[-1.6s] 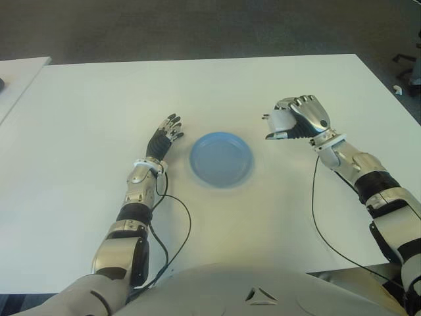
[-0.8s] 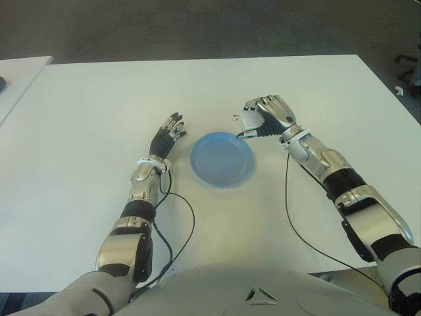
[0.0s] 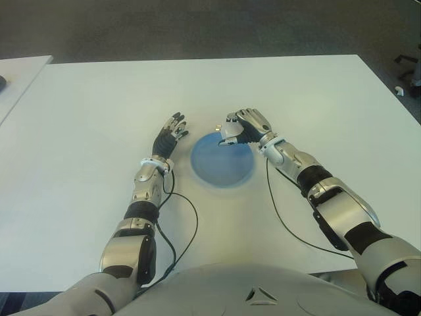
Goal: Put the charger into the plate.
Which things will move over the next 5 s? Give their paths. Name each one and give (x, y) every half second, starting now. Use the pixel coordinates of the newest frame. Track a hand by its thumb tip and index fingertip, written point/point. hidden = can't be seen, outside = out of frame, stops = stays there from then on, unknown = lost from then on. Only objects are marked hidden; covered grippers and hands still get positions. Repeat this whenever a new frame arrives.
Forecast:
white charger: (232, 131) (229, 133) (226, 135) (226, 138) (237, 146) (244, 146) (250, 146) (262, 141) (270, 138) stops
right robot hand: (218, 144)/(227, 121) (217, 147)/(220, 119) (215, 150)/(214, 117) (215, 153)/(210, 114) (220, 151)/(215, 114) (227, 145)/(223, 108) (233, 137)/(230, 103) (235, 133)/(233, 100) (233, 134)/(231, 100) (231, 133)/(230, 99) (230, 132)/(230, 98)

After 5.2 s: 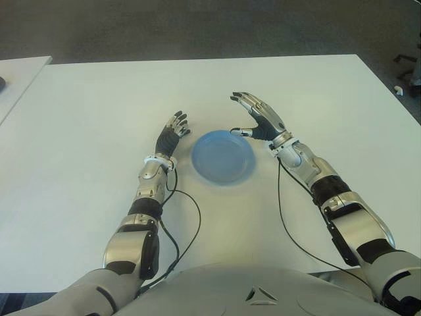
right robot hand: (230, 132)/(230, 97) (243, 128)/(245, 97) (249, 132)/(250, 101) (251, 135)/(253, 105) (253, 140)/(255, 112) (254, 140)/(259, 115) (254, 138)/(264, 114) (254, 133)/(269, 112) (253, 125)/(271, 104) (251, 125)/(272, 104) (249, 129)/(273, 108)

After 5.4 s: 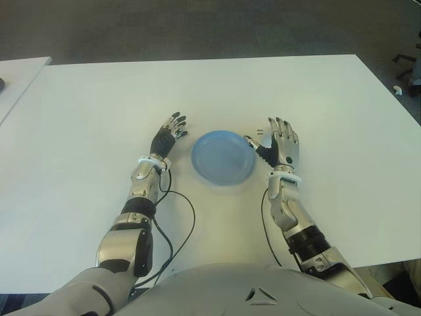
right robot hand: (245, 136)/(269, 118) (246, 133)/(274, 120) (249, 131)/(278, 119) (250, 128)/(281, 117) (250, 125)/(280, 115) (251, 122)/(281, 111) (253, 120)/(283, 110) (254, 121)/(285, 113) (255, 124)/(286, 117) stops

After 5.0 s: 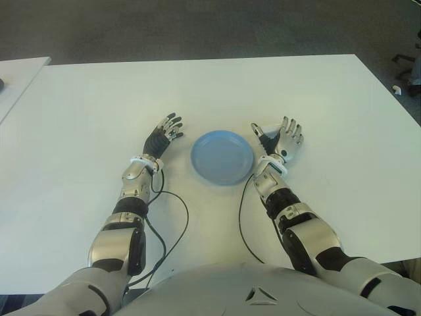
white charger: (272, 133) (271, 133) (270, 132) (269, 130) (269, 129) (270, 129) (271, 129) (272, 129) (273, 128) (265, 125) (257, 121)
right robot hand: (252, 124)/(285, 117) (251, 124)/(284, 116) (250, 124)/(282, 116) (249, 126)/(280, 118) (248, 128)/(279, 119) (250, 128)/(281, 120) (251, 128)/(282, 120) (253, 128)/(283, 120) (254, 128)/(284, 119) (246, 128)/(274, 114) (238, 127)/(263, 108)

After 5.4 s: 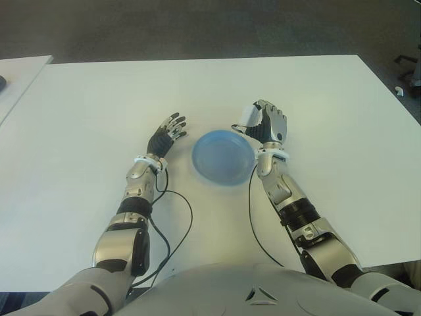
white charger: (250, 118) (242, 122) (234, 128) (225, 135) (218, 143) (211, 150) (209, 161) stops
right robot hand: (232, 126)/(255, 104) (227, 133)/(245, 109) (220, 141)/(234, 115) (215, 149)/(224, 122) (211, 157)/(214, 129) (207, 166)/(204, 136) (207, 160)/(202, 128) (207, 158)/(203, 126) (213, 150)/(213, 115) (230, 125)/(244, 92) (246, 119)/(268, 93)

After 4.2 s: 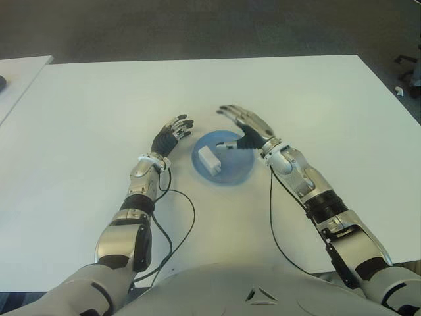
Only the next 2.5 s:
left robot hand: (185, 128)/(186, 115) (185, 128)/(185, 115) (181, 126)/(180, 113) (181, 127)/(181, 113) (180, 126)/(180, 113) (178, 126)/(176, 111)
right robot hand: (216, 146)/(217, 111) (239, 111)/(262, 80) (250, 124)/(272, 101) (244, 126)/(264, 103) (247, 135)/(263, 114) (248, 138)/(261, 118)

